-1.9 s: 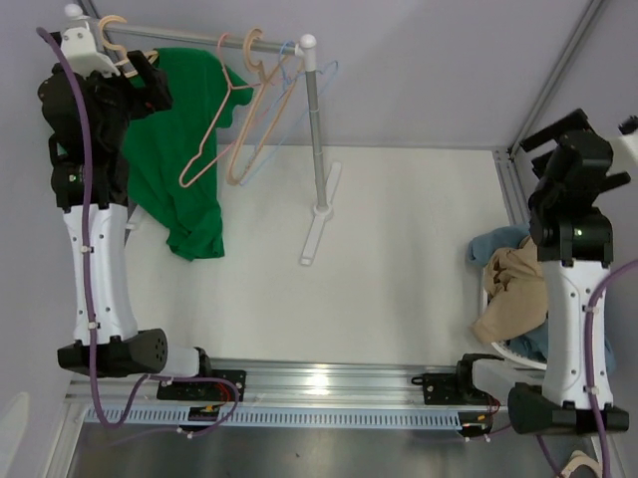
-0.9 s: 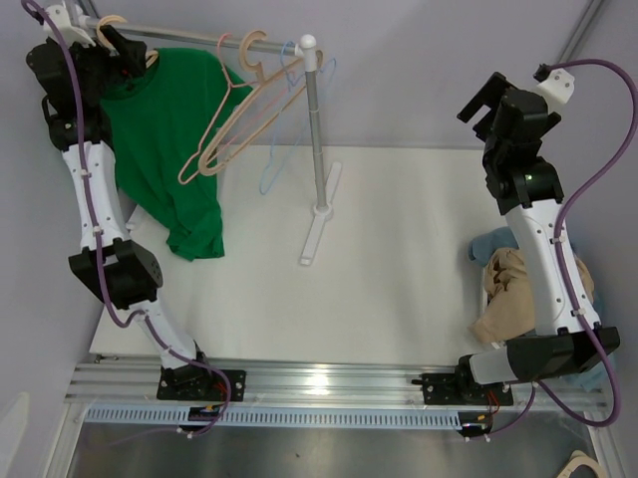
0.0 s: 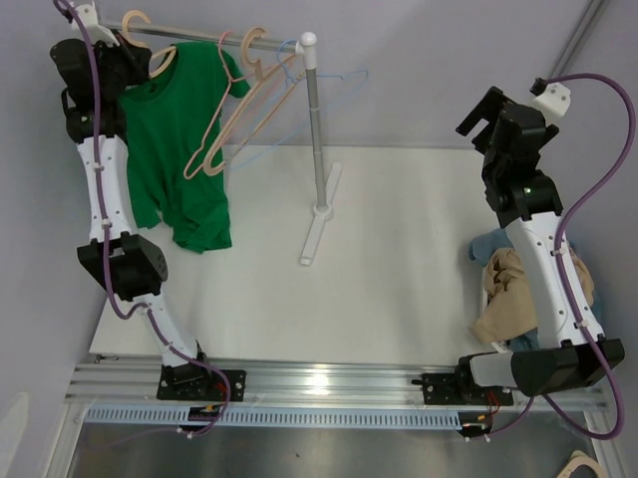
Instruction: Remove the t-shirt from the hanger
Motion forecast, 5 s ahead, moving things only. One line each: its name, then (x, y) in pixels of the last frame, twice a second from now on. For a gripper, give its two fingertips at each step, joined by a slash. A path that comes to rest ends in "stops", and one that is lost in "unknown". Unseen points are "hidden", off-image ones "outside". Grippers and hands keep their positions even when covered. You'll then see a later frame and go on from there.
green t-shirt: (179, 141) (189, 140) (204, 147) (207, 153) (214, 150) (206, 151) (200, 150) (204, 182) (211, 202) (219, 215) (226, 235)
thick beige hanger: (147, 72) (155, 67) (187, 80) (201, 85) (205, 84) (183, 86) (165, 90) (159, 130) (166, 151) (184, 135) (196, 189)
robot's left gripper: (149, 52)/(149, 52) (152, 45)/(152, 45) (187, 61)/(187, 61) (198, 57)/(222, 58) (211, 59)/(211, 59) (188, 52)/(188, 52) (164, 49)/(164, 49) (158, 96)/(158, 96) (156, 110)/(156, 110) (169, 88)/(169, 88) (185, 115)/(185, 115)
robot's right gripper: (474, 114)/(511, 136) (474, 119)/(511, 141) (471, 126)/(507, 148) (475, 127)/(511, 149) (473, 129)/(509, 150) (470, 133)/(506, 153) (462, 135)/(499, 153) (331, 197)/(367, 183) (231, 275)/(254, 240) (230, 283)/(230, 283) (248, 304)/(248, 304)

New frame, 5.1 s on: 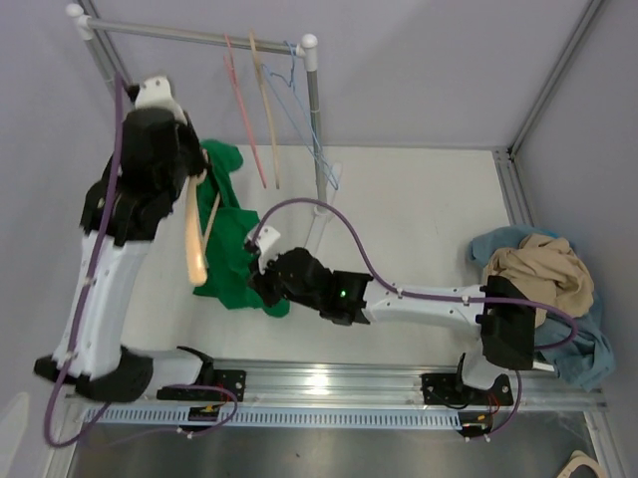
green t-shirt: (227, 239) (242, 269) (243, 265) (284, 283) (434, 181) (528, 245) (536, 298) stops
thick beige hanger: (197, 204) (122, 303) (131, 297) (147, 279) (185, 239) (183, 172) (178, 135) (187, 119) (205, 106) (212, 103) (217, 104)
robot's left gripper: (195, 144)/(195, 144) (105, 244)/(105, 244) (116, 236)/(116, 236) (123, 225)/(123, 225) (182, 182)/(182, 182) (171, 116)/(171, 116) (161, 81)/(161, 81) (172, 71)/(172, 71) (206, 53)/(206, 53) (223, 50)/(223, 50) (219, 54)/(227, 53)
robot's right gripper: (247, 281)/(247, 281) (242, 246)/(243, 245) (221, 264)/(247, 246) (272, 292)/(274, 291) (447, 167)/(451, 168) (566, 236)/(568, 240) (544, 307)/(545, 310) (550, 283)/(552, 303) (566, 242)/(574, 280) (558, 231)/(571, 271) (556, 238)/(566, 279)

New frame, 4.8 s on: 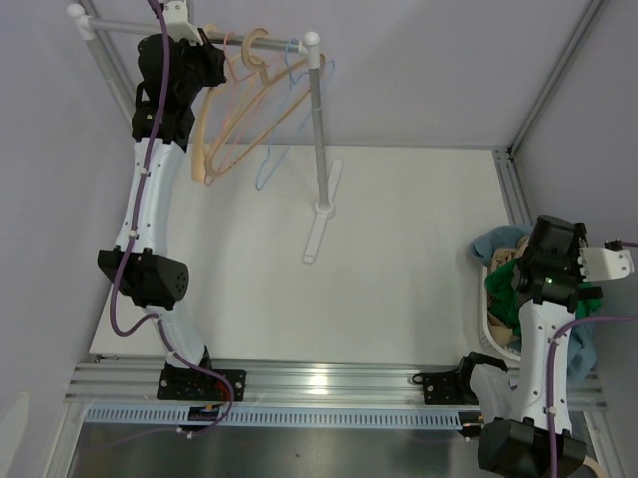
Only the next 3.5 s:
robot's left gripper: (222, 54)/(224, 54) (205, 55)/(236, 52) (186, 67)/(227, 61) (183, 71)/(226, 65) (190, 79)/(234, 74) (183, 158)/(225, 158) (195, 237)/(232, 237) (202, 239)/(238, 240)
robot's right gripper: (556, 244)/(566, 285) (559, 263)/(563, 301) (537, 278)/(541, 292) (546, 259)/(555, 297) (531, 226)/(550, 266) (470, 159)/(501, 179) (431, 194)/(460, 199) (430, 206)/(460, 206)

